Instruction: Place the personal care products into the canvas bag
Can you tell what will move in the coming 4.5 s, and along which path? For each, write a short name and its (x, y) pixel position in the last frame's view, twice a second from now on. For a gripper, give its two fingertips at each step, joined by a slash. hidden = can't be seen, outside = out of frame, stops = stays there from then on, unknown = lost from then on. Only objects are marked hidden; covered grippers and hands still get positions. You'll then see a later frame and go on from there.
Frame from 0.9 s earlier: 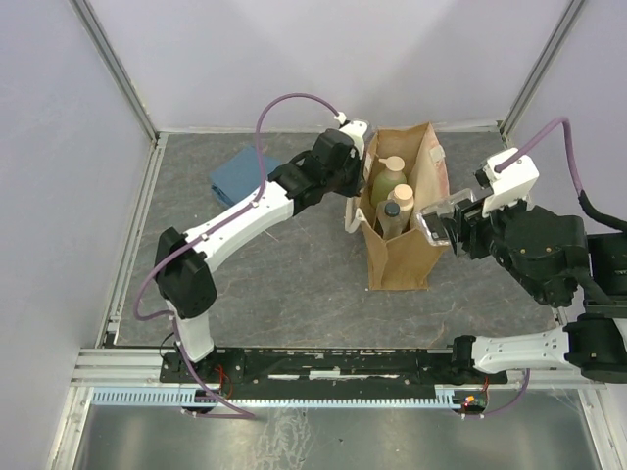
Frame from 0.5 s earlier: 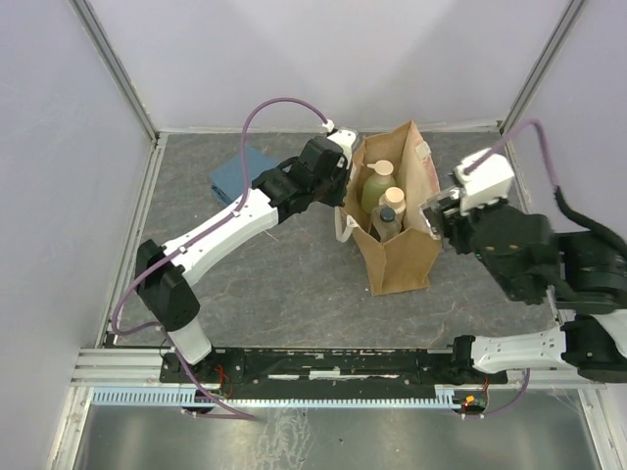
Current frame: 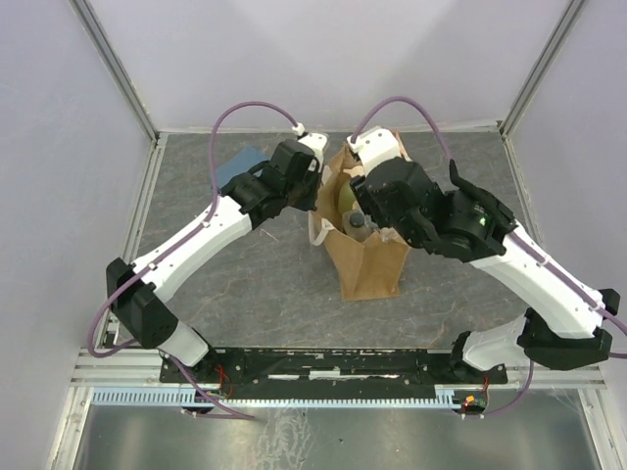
tan canvas bag: (367, 217) (336, 223) stops
clear square bottle with dark label: (390, 222) (376, 203) (333, 237) (332, 243) (332, 252) hidden hidden (329, 262) stops
green pump bottle: (351, 195) (328, 196) stops
clear bottle with dark cap: (357, 228) (324, 236) (323, 238) (323, 238) (321, 239) hidden hidden (321, 239) stops
robot's left gripper: (316, 195)/(316, 195) (289, 195)/(289, 195) (286, 198)/(286, 198) (288, 198)/(288, 198) (288, 199)/(288, 199) (288, 199)/(288, 199) (283, 195)/(292, 197) (265, 175)/(301, 184) (212, 181)/(248, 181) (207, 209)/(242, 205)
robot's right gripper: (367, 200)/(389, 188) (361, 179)/(381, 166) (330, 225)/(343, 211) (325, 241)/(336, 226) (329, 262)/(338, 247) (323, 273)/(332, 258) (323, 278)/(341, 251) (336, 225)/(367, 200) (401, 177)/(438, 172) (428, 214)/(463, 216)

